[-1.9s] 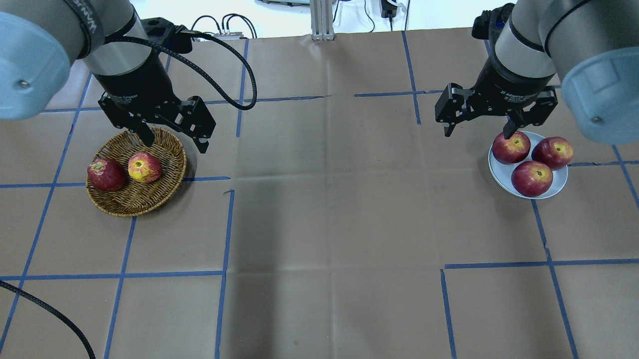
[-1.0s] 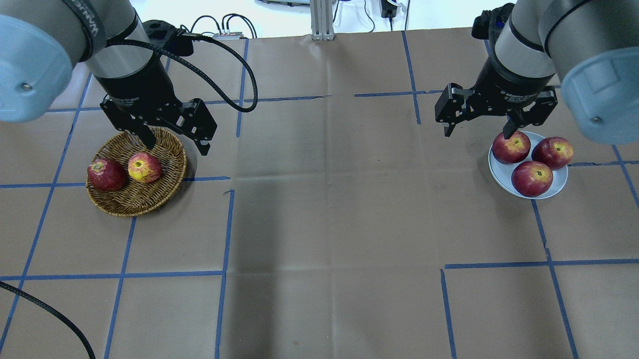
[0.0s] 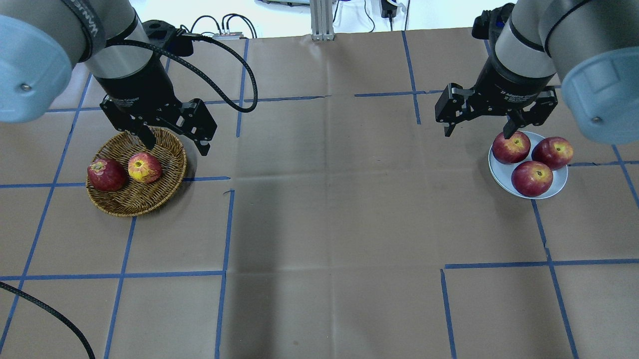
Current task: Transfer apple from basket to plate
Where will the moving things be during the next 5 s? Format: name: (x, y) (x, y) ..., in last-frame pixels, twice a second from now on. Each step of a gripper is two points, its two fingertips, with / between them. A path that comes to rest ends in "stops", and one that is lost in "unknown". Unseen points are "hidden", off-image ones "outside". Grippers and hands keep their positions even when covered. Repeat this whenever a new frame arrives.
red-yellow apple: (145, 168) (145, 168) (145, 168) (145, 168) (145, 168) (145, 168) (145, 168) (145, 167) (144, 166) (165, 148) (213, 140)
robot's left gripper: (156, 145)/(204, 151) (150, 143)/(199, 148) (141, 133)/(180, 137) (125, 134)/(158, 140) (125, 137)/(156, 145) (130, 147)/(159, 154) (135, 160)/(163, 167) (137, 165)/(163, 173) (137, 167)/(154, 171) (160, 147)/(178, 151) (240, 144)/(261, 146)

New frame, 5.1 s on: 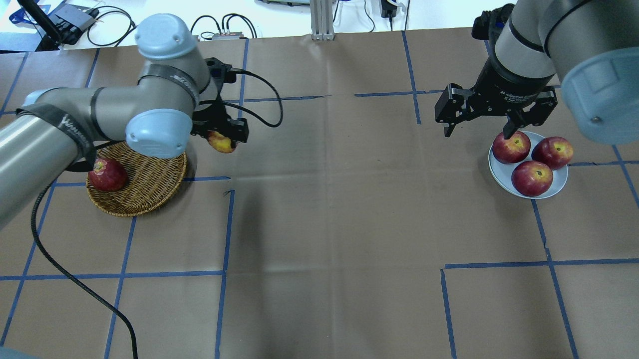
red-yellow apple: (222, 139) (320, 166) (329, 172) stops
robot's left gripper: (256, 148)/(277, 148) (311, 169)/(331, 170) (317, 174)/(336, 176) (316, 176)/(336, 178) (310, 176)/(340, 179) (307, 170)/(342, 173) (284, 154)/(323, 156) (233, 131)/(274, 135) (177, 134)/(220, 144) (147, 146)/(195, 157) (130, 150)/(181, 158)
robot's right gripper: (449, 132)/(503, 134) (449, 132)/(503, 134) (449, 132)/(503, 134) (449, 132)/(503, 134) (449, 132)/(503, 134) (449, 132)/(503, 134) (449, 131)/(503, 134) (449, 132)/(503, 134) (441, 131)/(495, 134) (367, 133)/(416, 136) (315, 140)/(358, 143)

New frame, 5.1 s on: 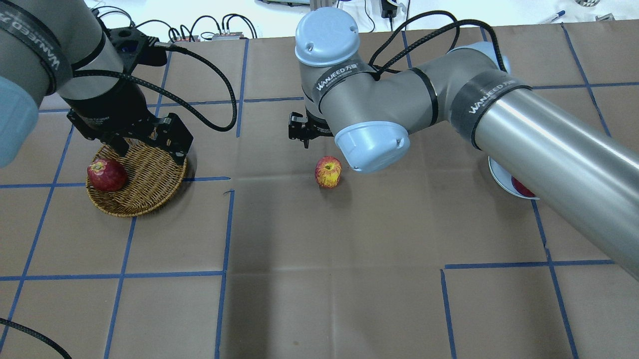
red-yellow apple: (329, 172) (329, 172) (329, 173) (328, 171) (326, 162) (366, 128) (451, 97) (529, 99) (556, 113) (554, 127) (551, 141)
robot's left gripper: (129, 151)/(181, 159) (140, 150)/(190, 157) (147, 149)/(195, 158) (146, 150)/(195, 159) (147, 150)/(195, 159) (147, 151)/(196, 160) (148, 156)/(196, 164) stops
robot's right gripper: (312, 141)/(354, 145) (311, 153)/(348, 156) (315, 166)/(349, 169) (316, 170)/(344, 171) (318, 160)/(340, 161) (337, 128)/(361, 129) (445, 92)/(474, 90) (535, 104)/(564, 101) (549, 128)/(575, 126) (541, 137)/(565, 136) (536, 141)/(561, 140)

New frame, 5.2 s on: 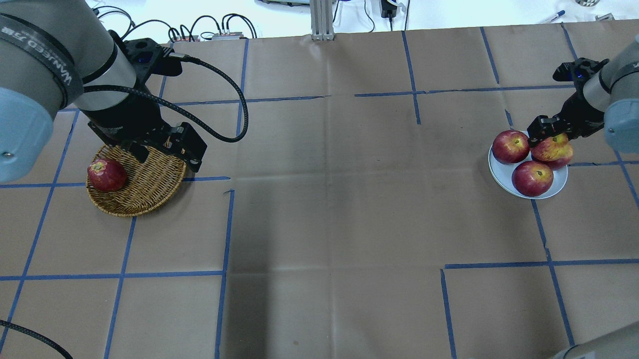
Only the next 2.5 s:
robot's right gripper: (534, 142)/(561, 141) (534, 134)/(573, 132) (525, 112)/(569, 110) (473, 116)/(523, 119) (440, 136)/(493, 137) (442, 136)/(496, 136)

